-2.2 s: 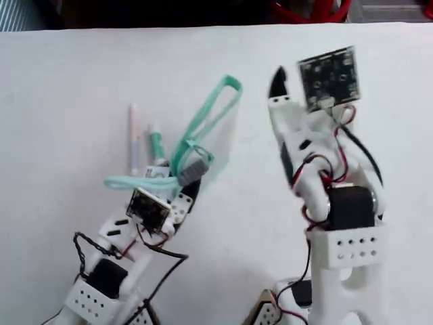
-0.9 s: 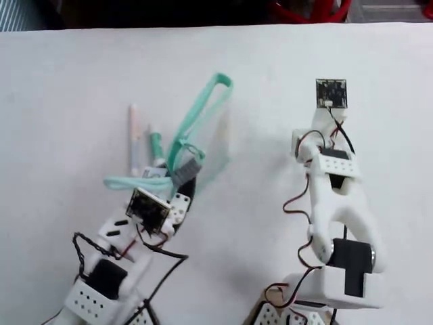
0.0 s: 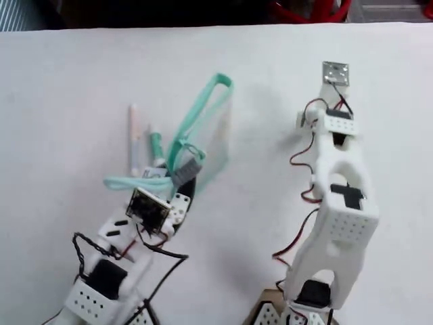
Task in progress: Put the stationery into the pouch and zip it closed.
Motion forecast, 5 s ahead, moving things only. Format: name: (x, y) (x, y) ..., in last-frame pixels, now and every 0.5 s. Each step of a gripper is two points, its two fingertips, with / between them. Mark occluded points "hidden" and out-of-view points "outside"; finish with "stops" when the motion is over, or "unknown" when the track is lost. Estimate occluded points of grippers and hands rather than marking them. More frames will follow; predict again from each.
red-brown and black marker: hidden hidden (335, 129) hidden (334, 128) (326, 128) (314, 128) (305, 125) (290, 133) (300, 87) (282, 46)
right gripper: (310, 123)/(340, 127) (317, 122)/(348, 128) (329, 124)/(359, 132) (326, 124)/(354, 130) (330, 123)/(352, 128) (323, 123)/(336, 126) (310, 124)/(319, 125) (300, 124)/(309, 125) (286, 135)/(295, 135) (296, 95)/(305, 95) (276, 61)/(287, 61)

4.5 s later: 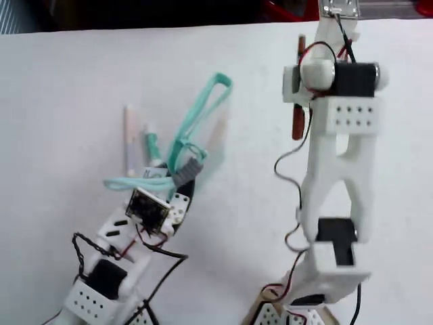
red-brown and black marker: (300, 87) (282, 46) (265, 21) (248, 18) (230, 15) (225, 12) (212, 52) (199, 93) hidden hidden hidden
right gripper: (296, 95)/(305, 95) (276, 61)/(287, 61) (257, 39)/(269, 38) (240, 36)/(252, 35) (223, 33)/(235, 31) (217, 29)/(229, 28) (204, 70)/(216, 68) (194, 103)/(205, 98) (218, 86)/(247, 81) (230, 74)/(267, 70) (219, 82)/(249, 77)

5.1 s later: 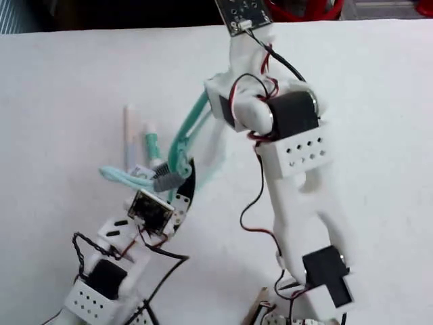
translucent pouch with teal zipper: (196, 152) (196, 152) (204, 153) (212, 154) (223, 158) (221, 157) (219, 158) (216, 158) (213, 165) (208, 168) (216, 170)
red-brown and black marker: hidden hidden hidden hidden hidden hidden hidden (230, 164) (226, 169) (225, 167) (225, 175)
left gripper: (183, 158)/(193, 158) (183, 158)/(193, 158) (188, 158)/(201, 158) (195, 160)/(209, 160) (204, 163)/(219, 167) (205, 164)/(218, 168) (202, 165)/(215, 168) (198, 165)/(212, 167) (190, 173)/(205, 174) (185, 174)/(199, 174) (196, 178)/(208, 179)
right gripper: (216, 85)/(245, 79) (215, 85)/(227, 81) (240, 91)/(249, 88) (261, 97)/(269, 95) (276, 105)/(284, 103) (271, 105)/(279, 103) (276, 106)/(296, 99) (286, 108)/(320, 96) (283, 137)/(321, 121) (294, 127)/(329, 119) (250, 140)/(285, 123)

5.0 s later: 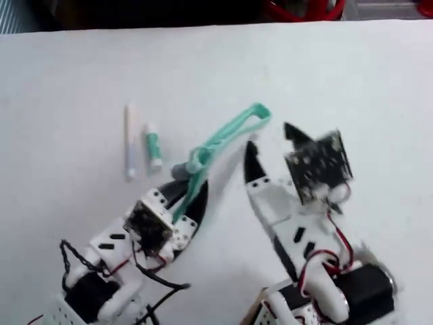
translucent pouch with teal zipper: (216, 170) (223, 171) (204, 161) (176, 144) (186, 134) (193, 128) (217, 156) (232, 171) (234, 170) (225, 177) (203, 184)
red-brown and black marker: (225, 175) hidden (222, 172) (196, 148) (218, 143) (224, 139) (239, 166) (246, 179) (242, 177) (236, 183) (225, 187)
left gripper: (196, 178)/(208, 179) (211, 177)/(223, 180) (187, 162)/(200, 162) (155, 140)/(168, 138) (158, 141)/(176, 136) (163, 145)/(182, 142) (191, 167)/(207, 168) (212, 177)/(225, 181) (215, 176)/(226, 182) (199, 183)/(216, 193) (169, 179)/(200, 202)
right gripper: (250, 140)/(285, 123) (212, 126)/(260, 105) (265, 107)/(306, 100) (255, 142)/(294, 129) (244, 162)/(290, 143) (246, 161)/(287, 146) (268, 145)/(295, 138) (282, 134)/(301, 131) (288, 132)/(305, 128) (295, 130)/(307, 128) (287, 132)/(296, 130)

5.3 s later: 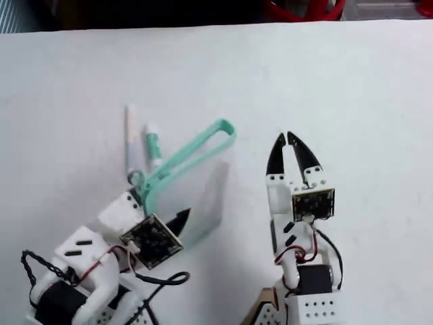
translucent pouch with teal zipper: (190, 188) (187, 193) (184, 197) (182, 200) (181, 203) (186, 206) (191, 205) (187, 203) (187, 201) stops
left gripper: (150, 177)/(191, 208) (152, 173)/(192, 202) (155, 170)/(193, 196) (162, 173)/(187, 189) (171, 183)/(183, 190) (177, 195)/(188, 202) (184, 192)/(196, 199) (175, 187)/(187, 193) (175, 184)/(186, 190) (178, 183)/(189, 189) (179, 183)/(190, 189)
right gripper: (282, 133)/(289, 131) (282, 134)/(288, 132) (282, 134)/(288, 133) (281, 135)/(288, 133) (281, 135)/(288, 133) (281, 135)/(288, 133) (280, 132)/(288, 130) (273, 120)/(293, 112) (230, 104)/(260, 95) (208, 120)/(239, 109) (212, 140)/(238, 129)

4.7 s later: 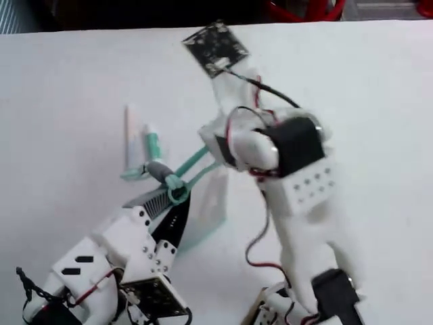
translucent pouch with teal zipper: (189, 199) (189, 199) (193, 190) (198, 179) (208, 164) (234, 140) (249, 135) (258, 137) (266, 140) (276, 137) (276, 137)
red-brown and black marker: (221, 193) (221, 193) (224, 192) (228, 190) (240, 179) (268, 152) (270, 152) (274, 156) (276, 160) (279, 159) (279, 159)
left gripper: (179, 183)/(190, 189) (179, 183)/(190, 189) (166, 174)/(188, 186) (150, 163)/(185, 183) (125, 152)/(173, 175) (81, 140)/(134, 150) (83, 132)/(134, 136) (117, 133)/(164, 138) (130, 136)/(180, 138) (128, 137)/(175, 139) (128, 137)/(167, 141)
right gripper: (211, 135)/(241, 123) (213, 143)/(236, 133) (228, 137)/(246, 130) (247, 128)/(259, 123) (263, 113)/(272, 110) (271, 84)/(281, 82) (282, 79)/(293, 77) (300, 88)/(310, 87) (315, 98)/(325, 98) (332, 95)/(342, 95) (332, 95)/(342, 95)

